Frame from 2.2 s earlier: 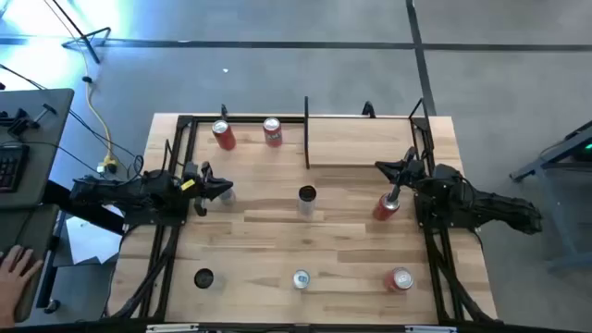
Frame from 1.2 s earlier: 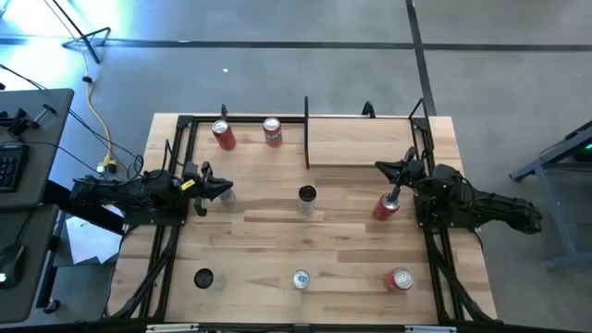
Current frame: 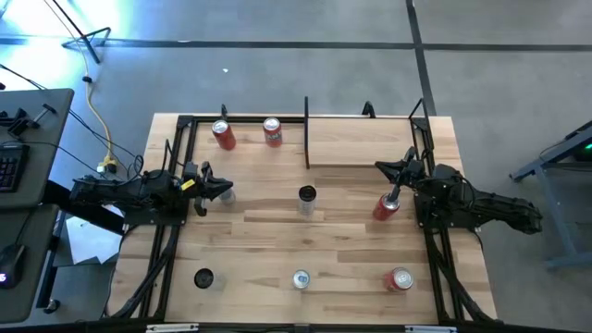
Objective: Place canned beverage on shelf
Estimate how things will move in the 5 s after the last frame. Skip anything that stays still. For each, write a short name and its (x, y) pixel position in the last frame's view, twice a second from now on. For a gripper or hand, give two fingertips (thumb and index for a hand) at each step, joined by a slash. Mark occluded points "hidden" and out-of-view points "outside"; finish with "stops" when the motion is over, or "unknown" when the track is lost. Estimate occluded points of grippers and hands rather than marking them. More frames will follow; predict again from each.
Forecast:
robot's left gripper: (233, 184)/(233, 184) (233, 184)/(233, 184) (233, 184)/(233, 184) (231, 189)/(231, 189) (235, 188)/(235, 188) (268, 187)/(268, 189) (297, 203)/(296, 203) (310, 197)/(309, 211) (308, 180)/(311, 198) stops

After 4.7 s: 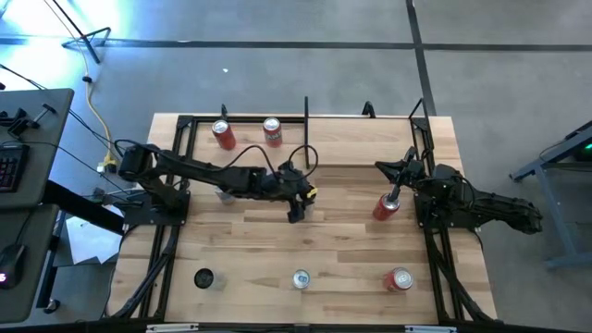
white can with black lid: (307, 200) (306, 200) (314, 191) (332, 159) (334, 128) (324, 119) stops
hand on the left: outside outside outside outside (312, 329)/(304, 320) (306, 319)/(297, 308) (306, 315)/(297, 303) (307, 314)/(300, 301) (308, 314)/(301, 301) outside outside
robot's left gripper: (309, 183)/(314, 200) (310, 185)/(313, 199) (320, 175)/(323, 188) (333, 139)/(337, 153) (337, 112)/(341, 125) (324, 102)/(329, 113) (325, 103)/(331, 114) (329, 100)/(335, 113) (329, 93)/(335, 106) (333, 140)/(332, 148) (317, 122)/(317, 122)

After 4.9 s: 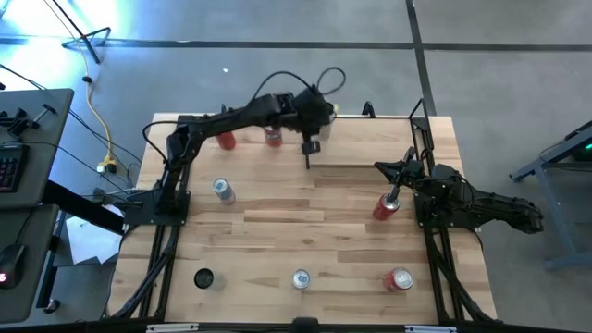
robot's left gripper: (319, 126)/(319, 127) (317, 114)/(317, 114) (317, 117)/(317, 117) (324, 116)/(324, 116) (330, 129)/(330, 129) (347, 145)/(347, 145) (323, 151)/(323, 151) (292, 169)/(292, 169) (288, 179)/(288, 179) (287, 177)/(287, 177) (279, 179)/(279, 179)

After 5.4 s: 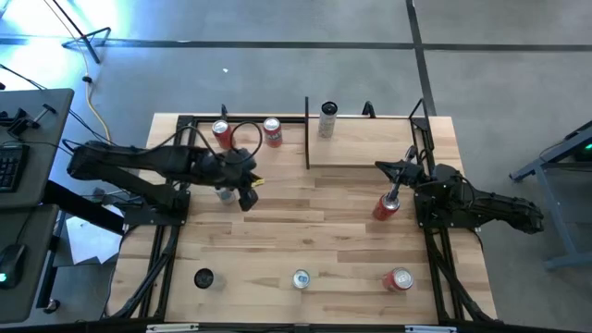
slim silver can: (224, 191) (224, 191) (224, 191) (224, 191) (236, 187) (251, 181) (276, 178) (300, 184) (303, 192) stops
robot's left gripper: (262, 180)/(262, 180) (226, 182)/(229, 185) (213, 174)/(229, 186) (208, 179)/(226, 191) (211, 182)/(225, 192) (224, 181)/(234, 189) (265, 162)/(272, 173) (293, 171)/(296, 183) (297, 179)/(298, 191) stops

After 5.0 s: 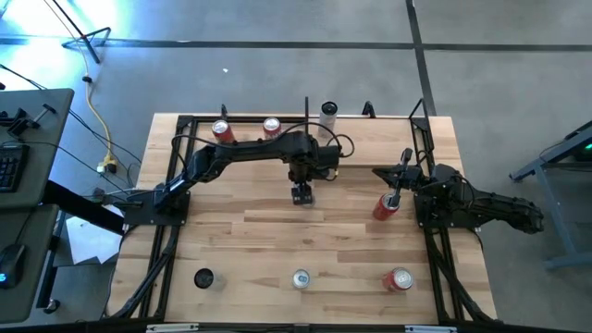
robot's left gripper: (299, 178)/(300, 192) (299, 180)/(299, 197) (299, 174)/(301, 191) (308, 169)/(308, 171) (304, 171)/(304, 171) (283, 156)/(283, 156) (284, 158)/(284, 159) (280, 163)/(280, 163) stops
robot's right gripper: (373, 170)/(373, 170) (373, 170)/(373, 170) (373, 170)/(373, 170) (371, 176)/(371, 176) (370, 188)/(370, 188) (362, 177)/(363, 173) (345, 177)/(346, 166) (326, 196)/(326, 180) (319, 196)/(318, 179) (329, 186)/(329, 185) (325, 187)/(325, 186)

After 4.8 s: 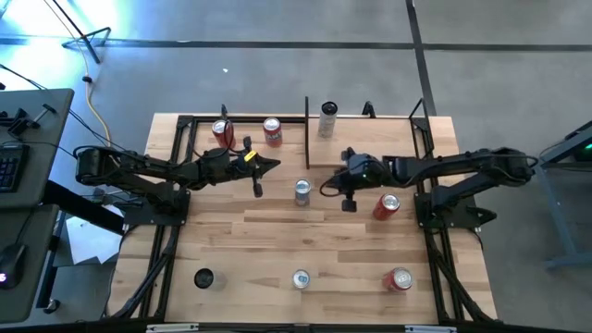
slim silver can: (302, 192) (302, 192) (302, 192) (302, 192) (302, 192) (302, 192) (331, 156) (354, 122) (352, 120) stops
hand on the left: outside outside outside outside outside outside outside outside (451, 19)/(445, 23) (466, 43)/(458, 49) (447, 62)/(438, 67)
robot's right gripper: (325, 186)/(325, 185) (323, 188)/(323, 184) (314, 197)/(313, 178) (299, 197)/(299, 178) (298, 196)/(298, 177) (298, 195)/(297, 182) (334, 153)/(338, 140) (350, 118)/(354, 107) (345, 118)/(349, 109) (344, 119)/(350, 108) (351, 110)/(358, 98)

